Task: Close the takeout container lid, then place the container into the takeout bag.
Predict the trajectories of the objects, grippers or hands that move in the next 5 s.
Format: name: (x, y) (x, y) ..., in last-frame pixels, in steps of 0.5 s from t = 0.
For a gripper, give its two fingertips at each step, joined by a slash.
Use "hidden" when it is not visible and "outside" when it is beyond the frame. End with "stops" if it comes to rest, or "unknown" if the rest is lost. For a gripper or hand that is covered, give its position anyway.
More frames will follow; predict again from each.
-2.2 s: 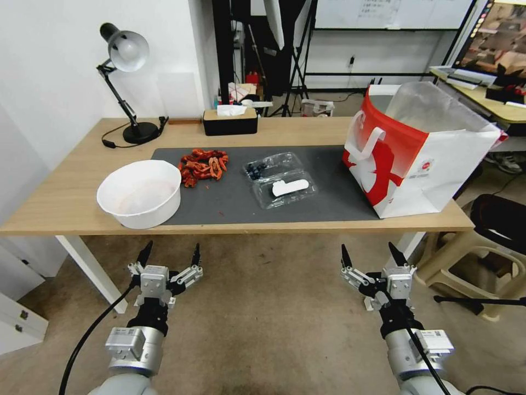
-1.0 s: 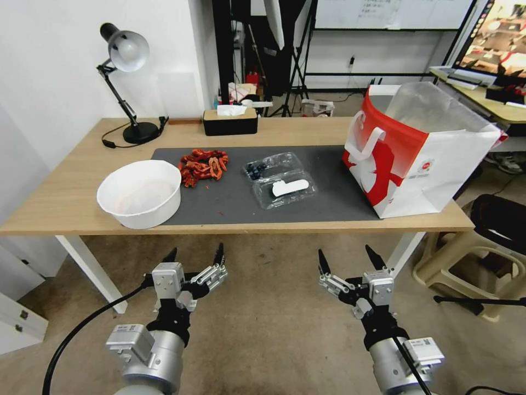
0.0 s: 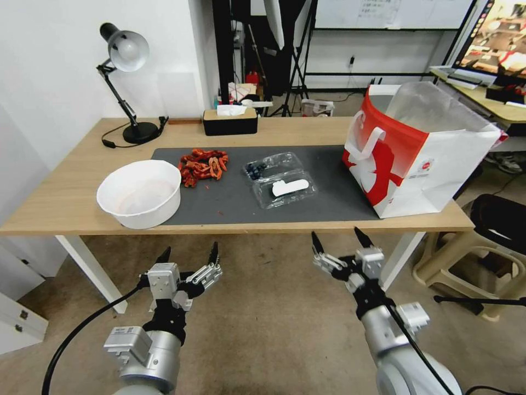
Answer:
clear plastic clamshell container: (280, 179) (280, 179) (280, 179) (280, 179) (280, 179) (278, 179) (274, 179) (268, 179) (261, 179) (258, 179) (256, 180)
robot's right gripper: (353, 227)/(312, 232) (330, 194)/(296, 202) (328, 164)/(296, 166) (322, 164)/(293, 161) (311, 172)/(284, 166) (311, 174)/(284, 168) (307, 179)/(280, 172) (300, 179)/(273, 172) (290, 182)/(263, 174) (284, 184)/(257, 176) (292, 182)/(264, 174)

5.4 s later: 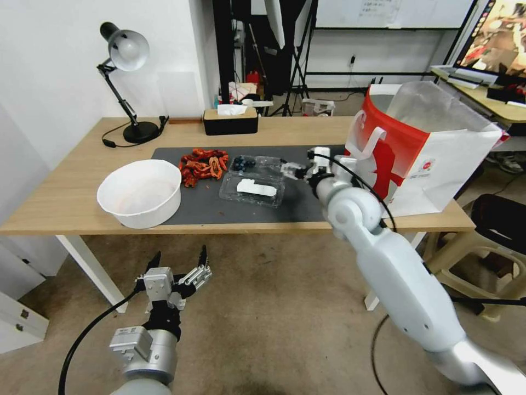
robot's left gripper: (162, 253)/(205, 246) (162, 251)/(205, 244) (167, 249)/(209, 244) (171, 248)/(213, 244) (180, 228)/(220, 229) (182, 185)/(219, 194) (208, 154)/(237, 165) (238, 167)/(263, 172) (233, 162)/(259, 164) (226, 170)/(251, 172) (221, 176)/(246, 177)
robot's right gripper: (311, 162)/(281, 159) (345, 168)/(308, 175) (382, 211)/(339, 212) (373, 224)/(331, 224) (369, 224)/(328, 224) (350, 226)/(311, 229) (349, 232)/(309, 235) (348, 236)/(308, 238) (347, 237)/(307, 240) (341, 239)/(302, 242) (339, 240)/(300, 244)

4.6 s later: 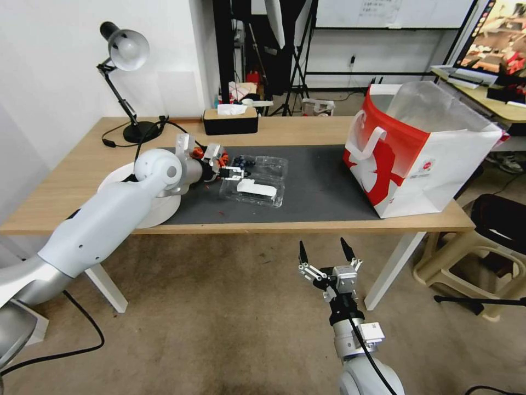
clear plastic clamshell container: (254, 180) (254, 180) (254, 180) (254, 180) (255, 180) (257, 179) (259, 176) (260, 171) (261, 167) stops
robot's left gripper: (225, 173)/(250, 175) (220, 176)/(245, 177) (220, 178)/(244, 179) (220, 183)/(244, 182) (224, 185)/(248, 184) (228, 186)/(251, 185) (229, 180)/(251, 177) (230, 177)/(252, 172) (234, 173)/(255, 167) (240, 168)/(261, 160) (250, 160)/(272, 152)

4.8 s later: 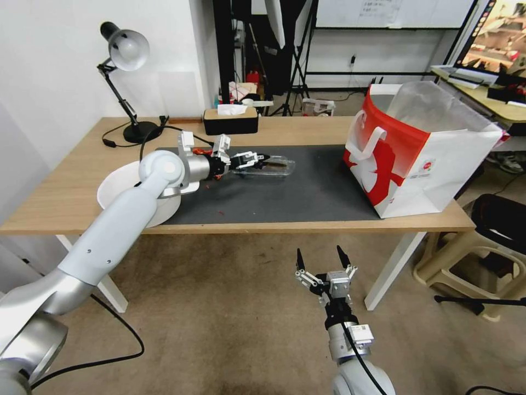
robot's left gripper: (249, 164)/(270, 156) (253, 153)/(275, 145) (257, 148)/(281, 143) (254, 151)/(279, 149) (254, 153)/(268, 152) (256, 158)/(256, 158) (254, 159)/(254, 159) stops
robot's right gripper: (337, 247)/(299, 250) (338, 247)/(300, 250) (339, 245)/(301, 248) (340, 246)/(301, 249) (338, 246)/(299, 249) (336, 236)/(298, 239) (335, 205)/(304, 202) (318, 179)/(295, 168) (308, 168)/(283, 157) (302, 163)/(274, 155) (298, 159)/(271, 153)

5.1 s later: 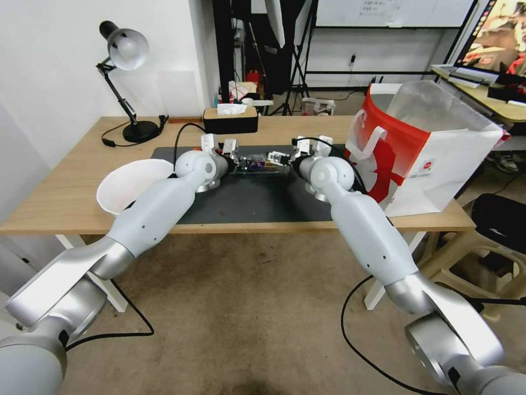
robot's left gripper: (251, 162)/(251, 162) (251, 163)/(251, 163) (253, 163)/(253, 163) (252, 163)/(252, 163) (252, 162)/(252, 162) (252, 162)/(252, 162) (251, 161)/(251, 161) (252, 162)/(252, 162) (248, 156)/(248, 156) (237, 137)/(237, 137) (217, 146)/(228, 147)
robot's right gripper: (294, 158)/(268, 153) (285, 160)/(260, 155) (291, 159)/(265, 154) (295, 155)/(269, 151) (295, 163)/(269, 159) (286, 167)/(261, 161) (280, 167)/(263, 163) (278, 165)/(275, 164) (280, 165)/(280, 165) (285, 164)/(285, 163) (283, 159)/(283, 159)

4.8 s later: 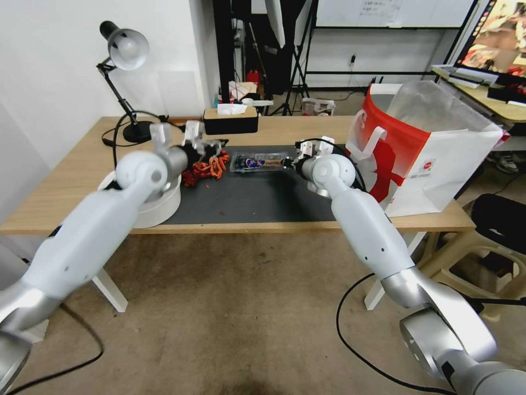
clear plastic clamshell container: (260, 162) (260, 160) (265, 160) (281, 163) (280, 155) (284, 121) (358, 60) (436, 63) (441, 94) (427, 128) hidden
robot's left gripper: (223, 141)/(227, 141) (216, 144)/(237, 149) (205, 172)/(239, 184) (190, 203)/(226, 209) (173, 233)/(212, 233) (170, 241)/(208, 239) (171, 245)/(209, 243) (180, 244)/(217, 243) (187, 252)/(224, 252) (187, 253)/(225, 256) (186, 250)/(223, 251)
robot's right gripper: (284, 161)/(283, 161) (285, 157)/(284, 157) (291, 154)/(290, 154) (308, 159)/(308, 158) (308, 153)/(308, 153) (315, 115)/(314, 115) (392, 50)/(391, 50) (499, 59)/(499, 58) (510, 96)/(509, 95) (490, 122)/(484, 108) (487, 110)/(469, 81)

